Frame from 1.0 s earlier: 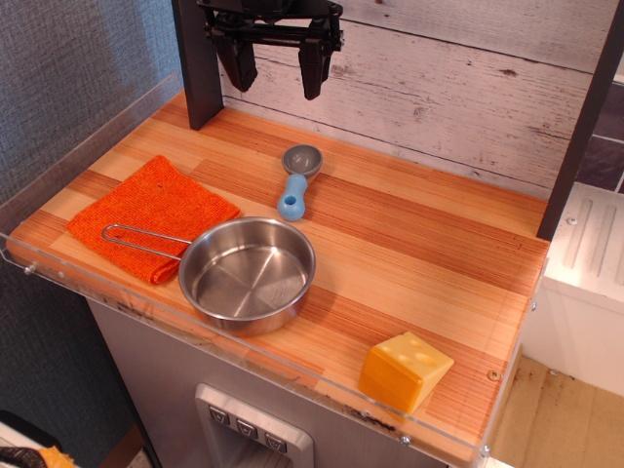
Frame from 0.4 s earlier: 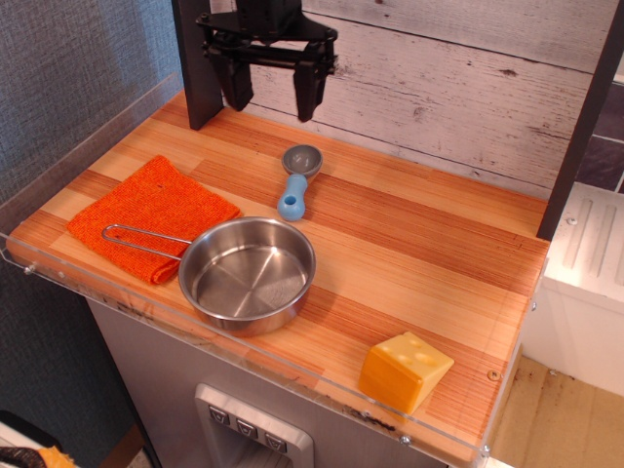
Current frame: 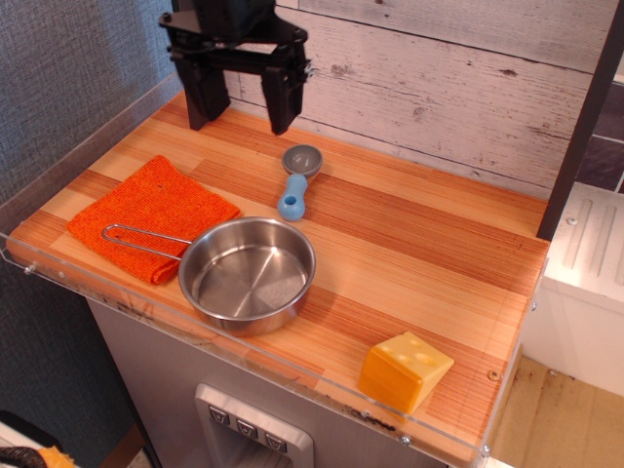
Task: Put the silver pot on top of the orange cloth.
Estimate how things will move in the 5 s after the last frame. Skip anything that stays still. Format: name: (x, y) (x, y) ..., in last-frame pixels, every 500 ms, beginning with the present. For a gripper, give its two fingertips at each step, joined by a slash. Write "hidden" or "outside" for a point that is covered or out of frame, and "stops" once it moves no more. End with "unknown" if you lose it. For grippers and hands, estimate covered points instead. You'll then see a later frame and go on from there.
silver pot with wire handle: (244, 275) (244, 275) (244, 275) (240, 273) (221, 260) (225, 192) (173, 128) (160, 167) (160, 182) (159, 184) (173, 196)
orange cloth: (153, 218) (153, 218) (153, 218) (152, 218) (147, 215) (161, 212) stops
black robot gripper: (213, 119)/(279, 133) (213, 202)/(282, 224) (257, 283)/(325, 326) (249, 307)/(304, 344) (264, 280)/(284, 292) (263, 195)/(277, 202) (206, 125)/(219, 132) (187, 168)/(200, 174) (186, 181)/(199, 187) (176, 179)/(201, 188) (168, 181)/(222, 195)

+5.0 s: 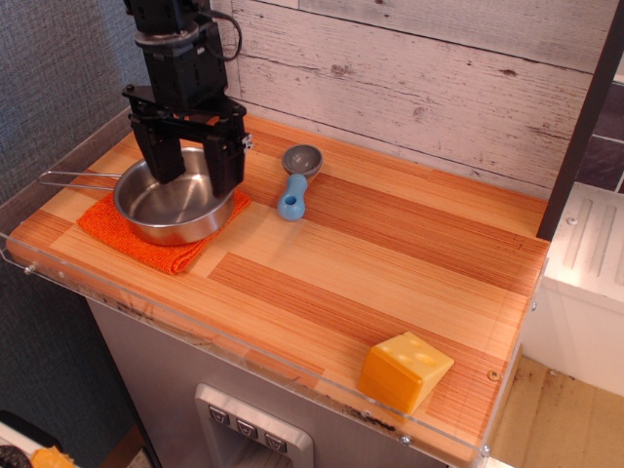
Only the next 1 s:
black robot gripper: (168, 181)/(222, 195) (173, 168)/(232, 185) (174, 168)/(236, 191)

